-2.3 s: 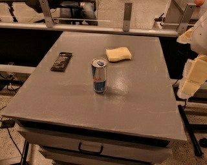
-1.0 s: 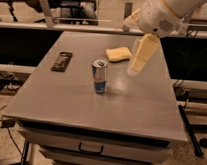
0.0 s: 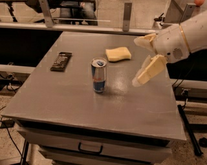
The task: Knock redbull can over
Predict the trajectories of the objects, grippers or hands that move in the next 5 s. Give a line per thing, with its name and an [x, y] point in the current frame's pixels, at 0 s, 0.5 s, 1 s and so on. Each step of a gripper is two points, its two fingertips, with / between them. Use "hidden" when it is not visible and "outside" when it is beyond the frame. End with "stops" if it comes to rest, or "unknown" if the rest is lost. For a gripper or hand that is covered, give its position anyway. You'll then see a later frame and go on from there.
robot gripper with yellow fingers: [135, 84]/[136, 41] [128, 85]/[131, 45] [126, 85]/[129, 45] [114, 90]/[115, 47] [108, 92]/[108, 47] [106, 90]/[107, 49] [103, 92]/[106, 52] [103, 97]/[105, 57] [103, 101]/[104, 61] [97, 93]/[99, 68] [94, 86]/[97, 74]

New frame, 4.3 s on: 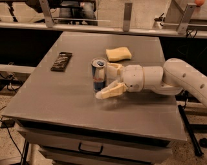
blue and silver Red Bull can: [99, 75] [98, 76] [98, 77] [98, 76] [100, 71] [105, 62] [108, 55] [110, 54] [112, 62] [113, 71] [114, 81]
robot gripper with yellow fingers: [98, 96]/[100, 66] [95, 89]/[98, 72] [94, 86]/[97, 74] [93, 86]/[96, 73] [96, 81]/[99, 69] [102, 73]/[103, 61] [107, 67]/[107, 55] [112, 66]/[111, 54] [114, 73]/[113, 61] [115, 81]/[114, 69] [115, 89]/[114, 77]

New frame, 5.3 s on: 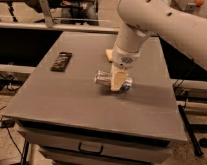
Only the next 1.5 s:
blue and silver Red Bull can: [113, 81] [117, 83] stops
robot gripper with yellow fingers: [115, 90]/[114, 77] [120, 98]/[117, 61] [126, 97]/[122, 60] [142, 99]/[137, 58]

